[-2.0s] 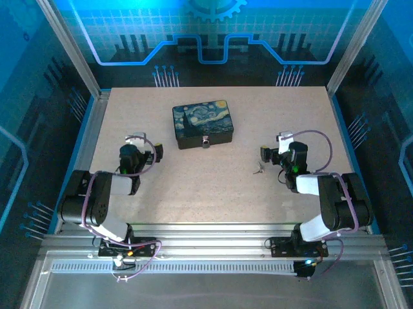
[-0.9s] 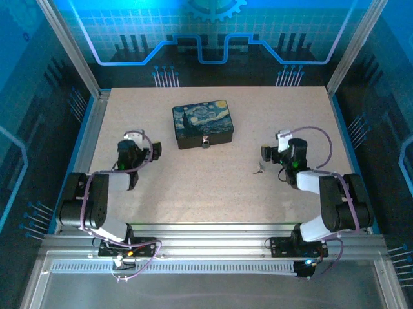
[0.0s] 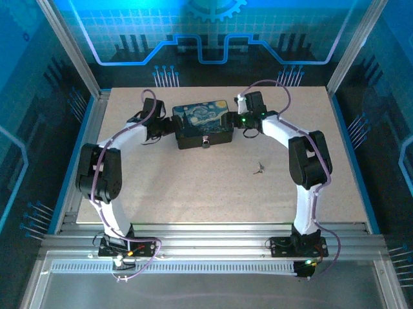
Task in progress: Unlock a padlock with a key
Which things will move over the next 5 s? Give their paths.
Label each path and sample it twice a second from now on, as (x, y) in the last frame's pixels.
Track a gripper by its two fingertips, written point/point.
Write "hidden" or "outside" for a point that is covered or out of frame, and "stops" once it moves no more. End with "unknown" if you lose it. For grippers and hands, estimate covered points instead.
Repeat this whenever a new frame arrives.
Starry Night tin box: (203, 124) (198, 129) (187, 138) stops
small metal padlock: (206, 143) (204, 147) (196, 156) (196, 156) hidden hidden hidden hidden hidden hidden hidden
silver keys on a ring: (260, 169) (260, 169) (260, 169) (260, 169) (260, 169) (260, 169) (259, 170) (257, 166) (252, 163) (234, 162) (221, 169)
robot's left gripper: (160, 130)/(177, 125) (171, 141)/(184, 138) (157, 150)/(174, 145) (172, 155)/(189, 153) (177, 154)/(194, 154) (177, 153)/(194, 153) (177, 154)/(194, 153) (179, 154)/(195, 154) (186, 157)/(201, 158) (206, 157)/(216, 161) (211, 156)/(218, 159)
robot's right gripper: (223, 120)/(237, 120) (216, 122)/(225, 122) (209, 132)/(222, 131) (253, 160)/(262, 163) (257, 159)/(266, 162) (262, 166)/(269, 169) (261, 166)/(265, 168) (258, 165)/(258, 165) (256, 162)/(256, 162) (236, 162)/(236, 162) (223, 167)/(223, 167)

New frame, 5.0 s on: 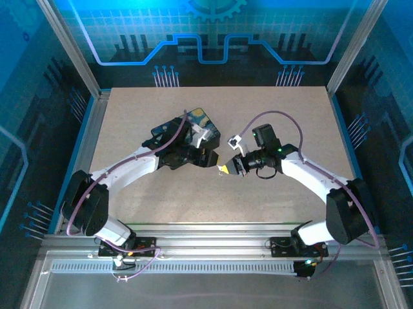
silver keys on a ring: (221, 169) (218, 168) (216, 167) (214, 167) (214, 168) (216, 168) (214, 160) (213, 157) stops
robot's left gripper: (211, 156)/(218, 159) (214, 157)/(218, 159) (209, 159)/(213, 160) (210, 161)/(213, 162) (212, 161)/(213, 161) (213, 159)/(213, 159) (211, 154)/(211, 154) (210, 149)/(210, 149) (210, 147)/(210, 147) (209, 147)/(209, 147) (206, 148)/(209, 147)
robot's right gripper: (223, 167)/(223, 167) (220, 167)/(220, 167) (219, 166)/(219, 166) (218, 166)/(218, 166) (218, 166)/(218, 166) (218, 163)/(222, 161) (217, 155)/(220, 156) (213, 155)/(216, 156) (212, 154)/(214, 154) stops

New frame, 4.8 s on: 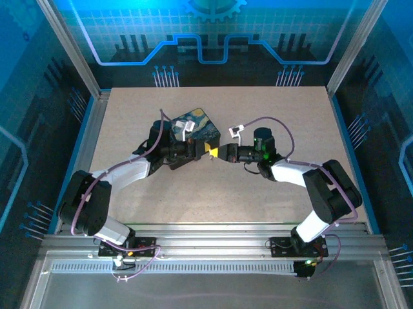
robot's left gripper: (209, 145)/(209, 145) (204, 152)/(209, 152) (206, 154)/(209, 155) (208, 156)/(209, 156) (208, 156)/(208, 156) (210, 147)/(210, 147) (210, 146)/(210, 146) (210, 145)/(210, 145) stops
robot's right gripper: (212, 151)/(212, 151) (213, 156)/(213, 156) (214, 160)/(214, 160) (212, 159)/(212, 159) (212, 158)/(214, 158) (216, 151)/(219, 152) (213, 147)/(216, 148) (212, 146)/(215, 147) stops

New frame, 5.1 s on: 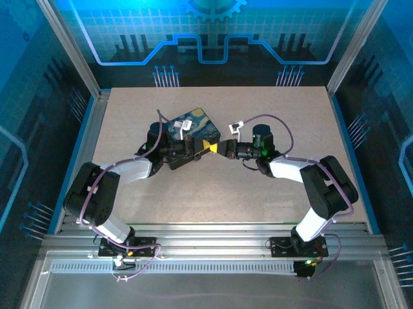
Starry Night tin box: (186, 138) (186, 138) (186, 138) (186, 138) (185, 137) (185, 136) (186, 136) (192, 138) (198, 137) (203, 134) (204, 128)
small metal padlock: (196, 156) (196, 156) hidden hidden hidden hidden hidden (199, 156) (204, 154) (210, 152) (209, 145)
silver keys on a ring: (212, 151) (213, 151) (224, 153) (229, 151) (232, 151) (231, 151) (231, 154) (226, 163) (226, 164) (231, 160) (228, 154)
robot's left gripper: (209, 143)/(209, 143) (202, 149)/(208, 147) (192, 155)/(204, 152) (193, 158)/(207, 155) (191, 156)/(203, 152) (189, 155)/(197, 152) (190, 153)/(195, 152) (195, 155)/(200, 154) (202, 152)/(207, 149) (209, 151)/(213, 148) (210, 145)/(212, 141)
robot's right gripper: (212, 147)/(212, 147) (214, 149)/(214, 149) (226, 152)/(226, 152) (231, 150)/(231, 150) (233, 148)/(233, 148) (231, 148)/(231, 148) (232, 151)/(232, 151) (229, 163)/(229, 163) (228, 164)/(228, 164) (234, 158)/(234, 158) (229, 152)/(229, 152)

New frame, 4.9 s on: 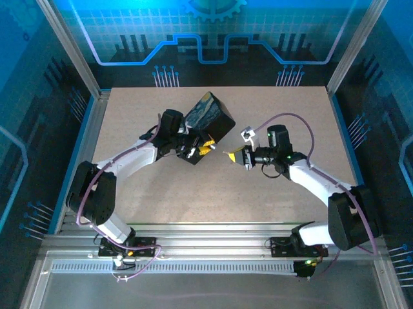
Starry Night tin box: (204, 128) (204, 128) (204, 127) (203, 126) (202, 127) (202, 127) (201, 127) (200, 132) (198, 137) stops
small metal padlock: (209, 145) (209, 145) (209, 144) (208, 144) (207, 144) (206, 144) (205, 145) (202, 147) stops
silver keys on a ring: (229, 154) (225, 152) (221, 149) (219, 147) (218, 147) (216, 147) (214, 148) (211, 150) stops
robot's left gripper: (210, 145)/(212, 141) (211, 145)/(213, 141) (210, 145)/(213, 141) (209, 143)/(211, 139) (208, 144)/(210, 140) (207, 144)/(209, 140) (206, 145)/(208, 141) (205, 147)/(207, 143) (202, 152)/(205, 148) (200, 150)/(203, 146) (199, 147)/(202, 143)
robot's right gripper: (232, 153)/(232, 153) (226, 149)/(226, 149) (224, 148)/(224, 148) (223, 147)/(223, 147) (222, 147)/(222, 147) (220, 147)/(220, 147) (218, 147)/(218, 147) (216, 151)/(216, 151) (209, 153)/(209, 153) (206, 151)/(207, 150) (213, 145)/(216, 142)

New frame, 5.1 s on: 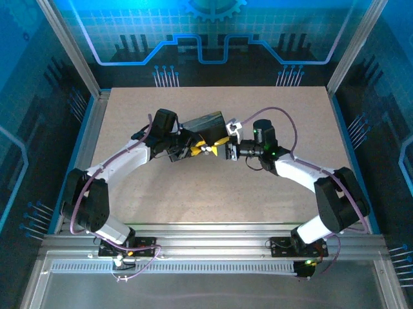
robot's right gripper: (213, 147)/(216, 144) (210, 149)/(210, 149) (207, 147)/(209, 145) (218, 153)/(221, 149) (210, 153)/(212, 149) (209, 154)/(211, 150) (204, 158)/(206, 153) (207, 156)/(209, 151) (212, 156)/(214, 151) (206, 154)/(208, 150) (205, 153)/(206, 150)

